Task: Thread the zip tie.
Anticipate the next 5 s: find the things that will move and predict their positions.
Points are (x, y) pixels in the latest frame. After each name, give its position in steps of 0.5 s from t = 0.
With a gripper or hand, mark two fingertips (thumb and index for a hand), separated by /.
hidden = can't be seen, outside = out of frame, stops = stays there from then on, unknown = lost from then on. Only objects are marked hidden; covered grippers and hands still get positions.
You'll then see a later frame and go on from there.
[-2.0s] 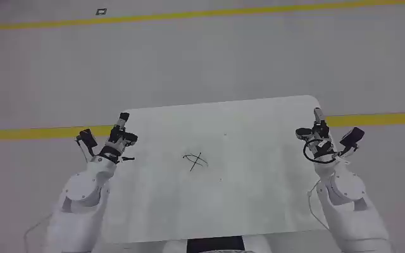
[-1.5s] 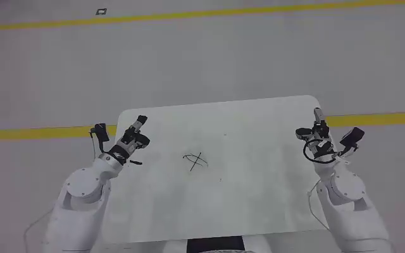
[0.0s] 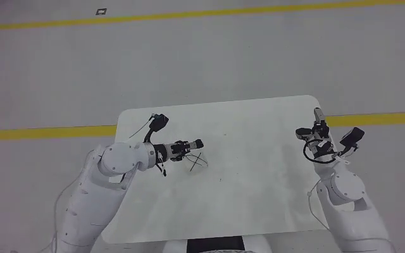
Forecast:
robot's left gripper: (176, 149)/(200, 139) (177, 146)/(205, 147) (172, 151)/(202, 160) (169, 146)/(198, 163) (176, 145)/(203, 166) (177, 145)/(204, 166) (180, 145)/(204, 171) (178, 144)/(203, 169) stops

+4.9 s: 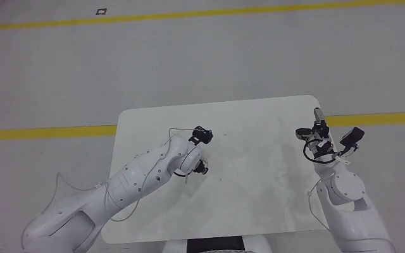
black zip tie: (196, 159) (196, 159) (196, 159) (196, 159) (196, 159) (196, 159) (196, 159) hidden hidden hidden (193, 151)
robot's left gripper: (176, 148)/(204, 168) (175, 143)/(201, 162) (184, 153)/(196, 161) (188, 156)/(190, 158) (189, 155)/(194, 158) (187, 155)/(196, 160) (191, 157)/(192, 157) (192, 155)/(193, 156) (191, 155)/(191, 155) (190, 153)/(190, 154) (189, 152)/(189, 152)

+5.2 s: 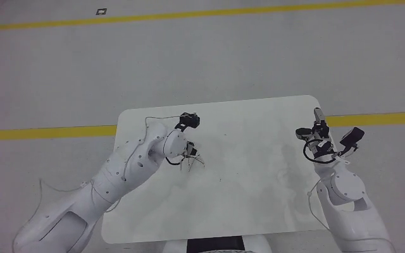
black zip tie: (193, 151) (189, 147) (187, 137) (176, 121) (170, 115) (166, 114) (167, 115) (172, 121) (180, 121) (182, 125) hidden
human hand on the left: outside outside outside outside outside (23, 10)/(25, 8) (32, 3)/(39, 5) (13, 7)/(20, 13) (5, 26)/(7, 28) outside outside
robot's left gripper: (189, 147)/(189, 147) (191, 140)/(191, 140) (186, 131)/(187, 131) (175, 116)/(175, 116) (165, 107)/(165, 107) (165, 109)/(165, 109) (165, 110)/(165, 109) (171, 116)/(171, 116) (179, 118)/(179, 118) (178, 121)/(178, 120) (179, 122)/(179, 122)
robot's right gripper: (319, 106)/(300, 128) (319, 106)/(300, 128) (319, 106)/(300, 128) (319, 106)/(300, 128) (319, 106)/(300, 128) (319, 106)/(300, 128) (278, 97)/(272, 107) (259, 100)/(261, 104) (220, 114)/(234, 105) (188, 130)/(208, 105) (178, 141)/(198, 110)

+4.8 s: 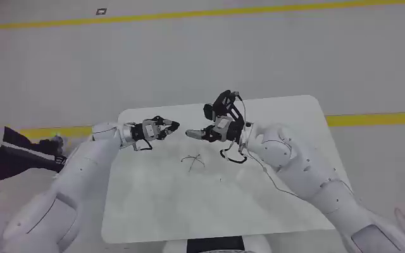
robot's left gripper: (178, 121)/(178, 121) (177, 124)/(177, 123) (175, 125)/(175, 125) (173, 125)/(173, 125) (173, 125)/(173, 125) (173, 125)/(173, 125) (172, 140)/(168, 111) (172, 142)/(167, 108) (169, 141)/(163, 113) (168, 140)/(159, 118) (169, 136)/(159, 115)
robot's right gripper: (184, 132)/(205, 106) (170, 140)/(187, 107) (168, 143)/(185, 109) (168, 140)/(179, 115) (169, 130)/(172, 123) (171, 128)/(171, 128) (180, 118)/(180, 117) (185, 111)/(186, 111) (190, 111)/(190, 111) (192, 112)/(192, 112) (192, 113)/(192, 114)

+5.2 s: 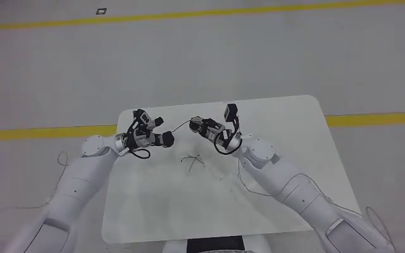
black zip tie: (184, 123) (181, 126) (178, 128) (179, 132) (178, 133) (178, 133) (178, 132) (178, 132) (177, 132) (171, 130) (162, 127)
robot's left gripper: (172, 136)/(159, 115) (175, 136)/(164, 116) (177, 134)/(166, 114) (177, 134)/(166, 115) (177, 132)/(169, 117) (178, 130)/(175, 122) (178, 128)/(177, 125) (179, 128)/(178, 126) (179, 128)/(179, 128) (172, 126)/(172, 126) (172, 127)/(172, 127)
robot's right gripper: (190, 115)/(190, 116) (185, 119)/(185, 119) (182, 121)/(182, 121) (184, 125)/(184, 125) (183, 128)/(183, 128) (183, 126)/(183, 126) (183, 125)/(183, 126) (182, 126)/(182, 126) (182, 127)/(182, 127) (192, 116)/(194, 132) (195, 115)/(198, 135)

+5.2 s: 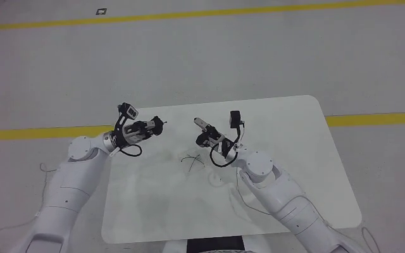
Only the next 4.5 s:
black zip tie: (158, 125) (140, 124) (136, 123) stops
robot's left gripper: (161, 119)/(161, 119) (139, 115)/(139, 115) stops
robot's right gripper: (195, 115)/(198, 135) (194, 115)/(198, 134) (179, 128)/(200, 140) (179, 130)/(201, 141) (180, 148)/(206, 151) (175, 151)/(202, 151) (168, 159)/(196, 145) (169, 166)/(194, 148) (169, 174)/(190, 152) (171, 175)/(189, 150)

